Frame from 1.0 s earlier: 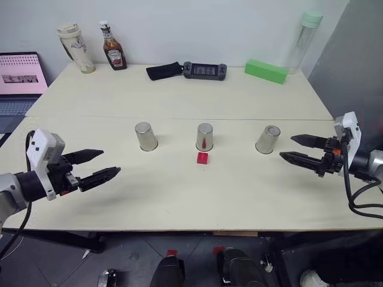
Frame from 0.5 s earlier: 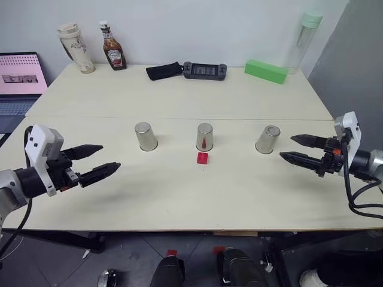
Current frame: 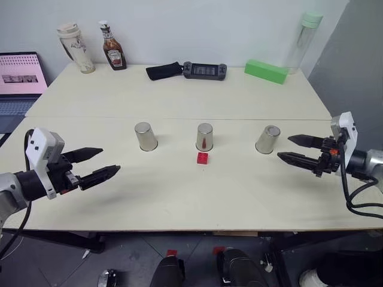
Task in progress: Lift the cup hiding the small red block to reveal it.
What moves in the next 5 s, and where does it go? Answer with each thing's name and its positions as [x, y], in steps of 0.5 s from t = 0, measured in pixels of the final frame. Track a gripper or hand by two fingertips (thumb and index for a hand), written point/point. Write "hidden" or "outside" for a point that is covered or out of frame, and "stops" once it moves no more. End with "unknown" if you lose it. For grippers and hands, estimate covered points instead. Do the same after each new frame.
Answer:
steel cup: [205, 137] [205, 137] [205, 137] [205, 137] [201, 129] [200, 130] hidden [153, 139] [153, 138] [159, 137] [156, 138]
steel cup: [146, 136] [146, 136] [146, 136] [146, 136] [146, 138] [147, 142] [178, 149] [208, 140] [208, 140] [214, 139] [211, 139]
left gripper: [103, 149]/[120, 167] [106, 151]/[123, 169] [108, 151]/[125, 169] [110, 150]/[127, 168] [110, 150]/[127, 167] [110, 150]/[127, 167] [110, 151]/[127, 168] [108, 151]/[127, 167] [102, 149]/[126, 161] [131, 138]/[154, 145] [144, 131]/[168, 133]
right gripper: [287, 139]/[277, 154] [285, 136]/[275, 152] [285, 136]/[275, 152] [285, 136]/[275, 152] [285, 137]/[274, 153] [284, 137]/[274, 154] [282, 140]/[271, 156] [273, 138]/[262, 154] [254, 131]/[244, 150] [218, 112]/[202, 132] [210, 117]/[194, 138]
hand on the right: outside outside outside [221, 141]/[189, 128] [209, 133]/[191, 127] [208, 135]/[191, 130] [179, 136]/[161, 130] [160, 143]/[141, 140] outside outside outside
hand on the left: outside outside outside outside outside [142, 136]/[135, 144] [175, 141]/[166, 150] [206, 132]/[200, 141] outside outside outside

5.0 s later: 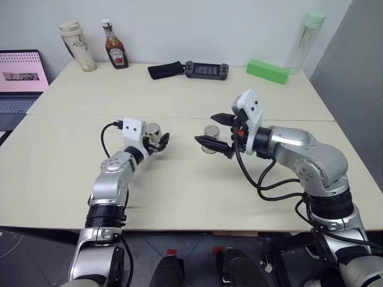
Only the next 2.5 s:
steel cup: [156, 138] [157, 138] [146, 137] [119, 135] [130, 139] [130, 138]
left gripper: [144, 131]/[168, 133] [147, 130]/[168, 131] [136, 127]/[156, 128] [108, 124]/[129, 125] [119, 129]/[139, 130] [116, 123]/[139, 130]
right gripper: [210, 117]/[194, 138] [209, 119]/[193, 138] [207, 124]/[191, 143] [205, 130]/[190, 150] [206, 133]/[191, 152] [206, 135]/[191, 154]

